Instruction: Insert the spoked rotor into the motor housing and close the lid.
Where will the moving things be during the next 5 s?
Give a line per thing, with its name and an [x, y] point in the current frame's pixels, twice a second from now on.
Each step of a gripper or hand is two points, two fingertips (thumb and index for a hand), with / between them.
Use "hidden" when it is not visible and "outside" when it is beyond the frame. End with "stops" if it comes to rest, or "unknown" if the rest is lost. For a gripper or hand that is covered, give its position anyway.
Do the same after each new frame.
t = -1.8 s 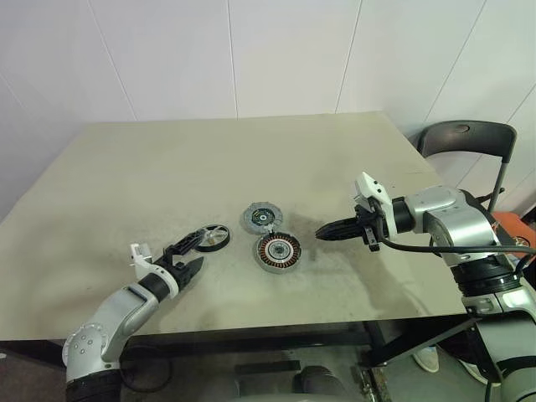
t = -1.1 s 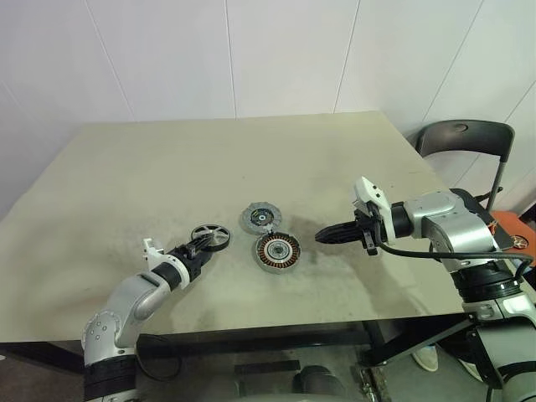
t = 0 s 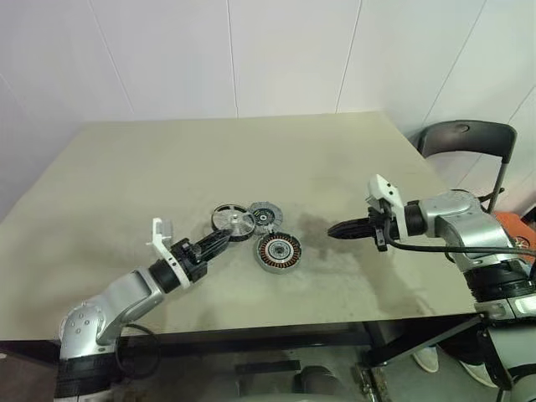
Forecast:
spoked rotor: [234, 223] [267, 229] [282, 239] [283, 244] [282, 244] [281, 245] [280, 243] [280, 248] [279, 247] stops
grey motor lid: [262, 218] [262, 218] [262, 218] [262, 218] [262, 218] [262, 218] [262, 218] [262, 218] [265, 217] [275, 215] [272, 212]
left gripper: [232, 230]/[229, 240] [265, 235]/[260, 244] [280, 244]/[273, 252] [281, 249]/[274, 256] [279, 248]/[273, 255] [277, 249]/[271, 256] [277, 247]/[271, 255] [279, 250]/[271, 260] [284, 244]/[271, 256] [285, 230]/[264, 246] [283, 231]/[261, 249]
right gripper: [327, 234]/[328, 230] [342, 243]/[342, 240] [342, 245]/[342, 241] [341, 245]/[342, 242] [340, 245]/[340, 241] [339, 244]/[340, 240] [339, 244]/[339, 240] [337, 244]/[337, 240] [336, 244]/[336, 240] [332, 245]/[332, 241] [330, 247]/[330, 243]

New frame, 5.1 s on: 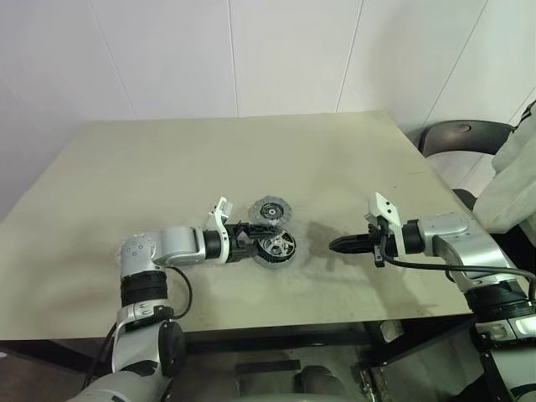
spoked rotor: [276, 245] [276, 238] [276, 243] [271, 243] [269, 243] [269, 243] [269, 243] [269, 243] [269, 243] [266, 243] [263, 244]
round motor housing: [274, 248] [275, 245] [275, 245] [270, 245] [268, 245] [268, 245] [268, 245] [268, 245] [268, 245] [265, 246] [262, 246]
left gripper: [282, 231]/[260, 250] [281, 215]/[259, 241] [265, 226]/[242, 240] [217, 229]/[193, 212] [213, 240]/[189, 214] [216, 255]/[193, 230] [218, 259]/[195, 235] [218, 262]/[195, 239] [221, 261]/[197, 239] [223, 259]/[199, 236] [224, 256]/[201, 233]
right gripper: [329, 247]/[329, 244] [327, 248]/[327, 245] [326, 248]/[326, 245] [289, 234]/[290, 230] [264, 235]/[265, 232] [275, 232]/[276, 229] [286, 230]/[284, 223] [299, 255]/[286, 235] [312, 274]/[284, 247] [303, 268]/[279, 237] [295, 263]/[274, 227]

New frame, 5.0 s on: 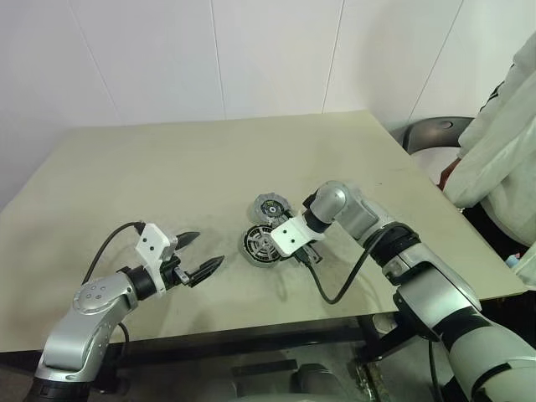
spoked rotor: [263, 244] [261, 245] [248, 241] [250, 243] [251, 243] [255, 243] [261, 243] [271, 244] stops
round motor housing: [262, 246] [260, 248] [247, 244] [250, 245] [251, 245] [254, 245] [260, 246] [270, 247] stops
grey motor lid: [271, 209] [287, 219] [286, 228] [293, 241] [296, 245] [299, 245] [285, 233] [267, 213] [272, 211] stops
left gripper: [224, 256]/[201, 233] [224, 257]/[200, 235] [223, 256]/[198, 235] [222, 256]/[198, 235] [214, 253]/[189, 233] [207, 255]/[182, 235] [204, 253]/[179, 233] [203, 251]/[178, 232] [205, 252]/[180, 232] [209, 254]/[184, 233] [209, 250]/[185, 229]
right gripper: [295, 263]/[274, 227] [263, 261]/[256, 231] [241, 257]/[230, 233] [246, 254]/[241, 226] [267, 229]/[275, 202] [319, 230]/[327, 202] [316, 248]/[321, 216] [314, 250]/[318, 217] [308, 258]/[304, 223] [301, 272]/[283, 236] [308, 275]/[284, 243]
human hand: [446, 188]/[439, 189] outside outside outside [425, 157]/[415, 165] [287, 202]/[272, 200] [277, 253]/[243, 247] [307, 206]/[277, 225] [372, 164]/[358, 168] [470, 183]/[463, 184] [463, 197]/[458, 200]

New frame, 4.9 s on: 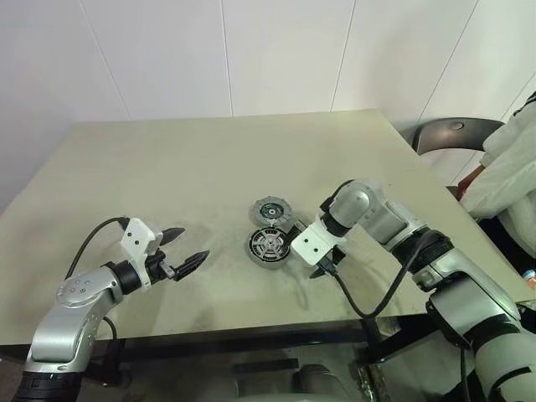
spoked rotor: [271, 245] [271, 245] [271, 244] [263, 243] [261, 242] [261, 241] [261, 241] [260, 241] stops
round motor housing: [270, 247] [270, 247] [270, 246] [263, 246] [261, 245] [261, 244] [261, 244] [259, 244] stops
grey motor lid: [272, 211] [272, 211] [280, 209] [291, 219] [293, 218] [295, 220] [295, 221] [292, 221] [285, 220] [275, 218] [263, 218]
left gripper: [209, 250]/[185, 229] [209, 250]/[185, 229] [209, 248]/[184, 227] [210, 249]/[185, 227] [210, 247]/[184, 227] [210, 247]/[185, 226] [210, 246]/[185, 225] [209, 246]/[184, 225] [208, 247]/[183, 226] [204, 246]/[179, 225] [200, 244]/[174, 224]
right gripper: [310, 277]/[283, 244] [302, 268]/[286, 239] [294, 262]/[281, 226] [269, 260]/[260, 231] [268, 260]/[259, 230] [256, 240]/[260, 212] [279, 210]/[290, 192] [328, 215]/[327, 212] [300, 224]/[300, 221] [283, 217]/[284, 214] [266, 215]/[267, 212]
human hand: [463, 197]/[458, 200] [461, 196]/[456, 199] [458, 196]/[453, 199] [460, 196]/[455, 199] [483, 215]/[479, 218] outside outside outside outside outside outside

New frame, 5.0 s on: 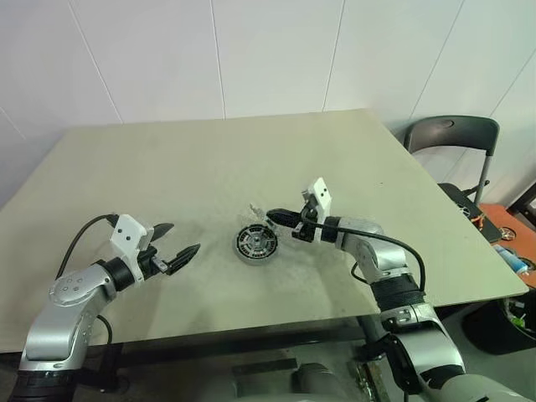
grey motor lid: [263, 218] [255, 240] stops
left gripper: [200, 244]/[174, 224] [199, 245]/[173, 225] [199, 245]/[173, 225] [199, 245]/[173, 224] [197, 247]/[172, 227] [197, 246]/[170, 226] [197, 245]/[170, 226] [198, 246]/[171, 226] [198, 246]/[172, 227] [200, 247]/[173, 227] [214, 234]/[199, 224]
right gripper: [266, 215]/[267, 212] [259, 240]/[260, 237] [261, 230]/[263, 223] [250, 248]/[256, 218] [249, 250]/[255, 219] [250, 252]/[255, 224] stops

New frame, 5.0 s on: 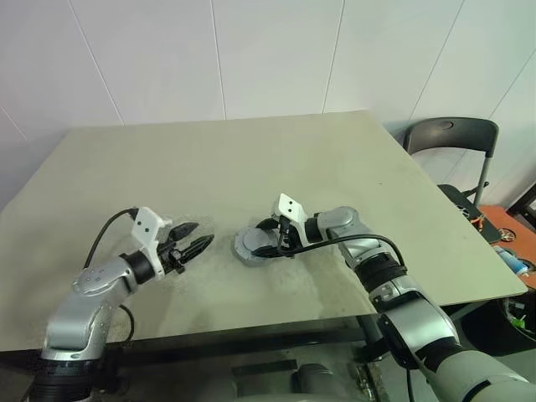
round motor housing: [255, 246] [255, 246] [256, 246] [257, 246] [258, 246] [258, 246] [256, 246] [254, 244] [251, 235] [255, 220] [260, 210]
grey motor lid: [255, 242] [255, 242] [257, 242] [258, 242] [259, 243] [258, 243] [257, 243] [254, 240] [252, 231] [255, 217] [260, 208]
left gripper: [214, 234]/[199, 224] [235, 233]/[232, 231] [243, 240]/[240, 239] [243, 240]/[240, 238] [244, 240]/[240, 238] [243, 241]/[240, 238] [242, 242]/[239, 239] [239, 242]/[236, 240] [226, 228]/[223, 230] [211, 220]/[210, 230] [214, 223]/[215, 239]
right gripper: [251, 253]/[255, 226] [250, 253]/[255, 227] [251, 253]/[256, 227] [263, 240]/[272, 231] [275, 228]/[288, 235] [272, 230]/[286, 244] [264, 237]/[276, 251] [266, 236]/[272, 247] [266, 228]/[272, 239] [271, 214]/[277, 225] [276, 204]/[283, 215]

